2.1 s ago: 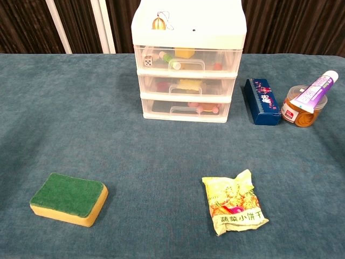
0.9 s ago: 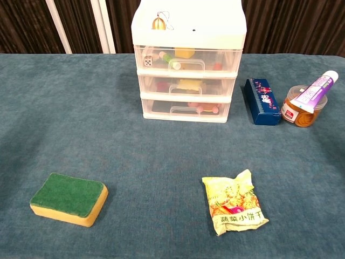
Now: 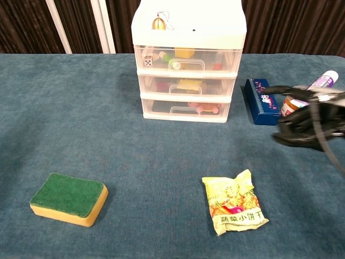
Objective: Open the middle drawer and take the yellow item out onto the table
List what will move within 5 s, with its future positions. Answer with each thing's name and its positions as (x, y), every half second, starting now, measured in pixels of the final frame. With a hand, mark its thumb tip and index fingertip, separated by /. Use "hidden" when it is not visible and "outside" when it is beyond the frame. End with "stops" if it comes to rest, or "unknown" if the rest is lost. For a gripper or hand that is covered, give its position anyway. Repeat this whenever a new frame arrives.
white plastic drawer cabinet: (188, 59) (188, 59) (188, 59) (188, 59) (188, 59) (188, 59) (187, 59) (187, 58) (186, 58) (184, 59) (180, 61)
clear plastic drawer: (187, 85) (187, 85) (187, 85) (187, 85) (187, 85) (187, 85) (186, 85) (185, 84) (184, 85) (182, 87) (178, 91)
small yellow wrapped candy: (190, 85) (190, 85) (190, 85) (190, 85) (190, 85) (190, 85) (190, 85) (189, 84) (188, 86) (185, 89) (182, 94)
black five-fingered robot hand: (261, 91)/(273, 136) (210, 99)/(211, 132) (193, 104)/(192, 132) (185, 96)/(183, 124) (177, 91)/(177, 114) (174, 92)/(173, 114) (172, 92)/(169, 113) (170, 91)/(167, 113) (169, 93)/(166, 117) (165, 96)/(163, 121) (160, 102)/(160, 128)

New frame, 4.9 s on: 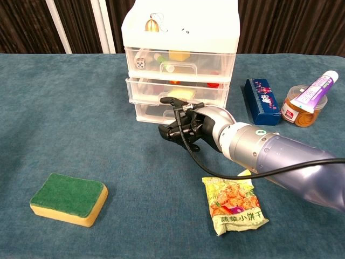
clear plastic drawer: (178, 90) (176, 94) (176, 94) (176, 94) (176, 94) (176, 94) (176, 96) (174, 101) (172, 108) (172, 111) (171, 113)
small yellow wrapped candy: (182, 93) (180, 98) (180, 98) (180, 98) (180, 98) (180, 98) (179, 99) (177, 106) (176, 114) (175, 120) (175, 122)
black five-fingered robot hand: (161, 100)/(160, 127) (160, 107)/(161, 134) (160, 106)/(162, 134) (164, 83)/(170, 116) (175, 82)/(181, 114) (169, 88)/(175, 115) (161, 91)/(167, 117) (154, 103)/(164, 118) (150, 113)/(163, 128) (149, 120)/(163, 137) (149, 123)/(163, 138)

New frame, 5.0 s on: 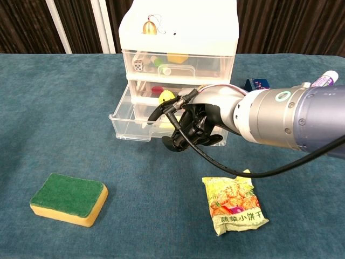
black five-fingered robot hand: (149, 123)/(163, 138) (149, 119)/(163, 139) (153, 91)/(167, 122) (174, 77)/(189, 113) (171, 81)/(179, 108) (173, 99)/(179, 121) (176, 103)/(182, 124) (173, 109)/(179, 126) (173, 111)/(180, 127) (174, 113)/(181, 124) (172, 112)/(178, 124)

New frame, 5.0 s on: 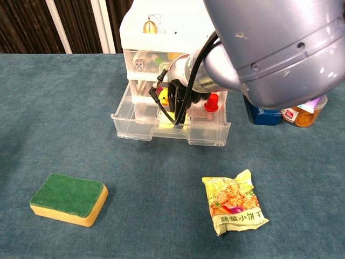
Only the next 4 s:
small yellow wrapped candy: (174, 120) (170, 118) (167, 106) (192, 77) (248, 80) (280, 124) (267, 144) (264, 148) (264, 148)
black five-fingered robot hand: (172, 112)/(178, 124) (169, 109)/(173, 124) (167, 95)/(168, 114) (194, 64)/(194, 85) (250, 67)/(251, 89) (280, 107)/(284, 130) (269, 116)/(280, 146) (293, 90)/(316, 128) outside

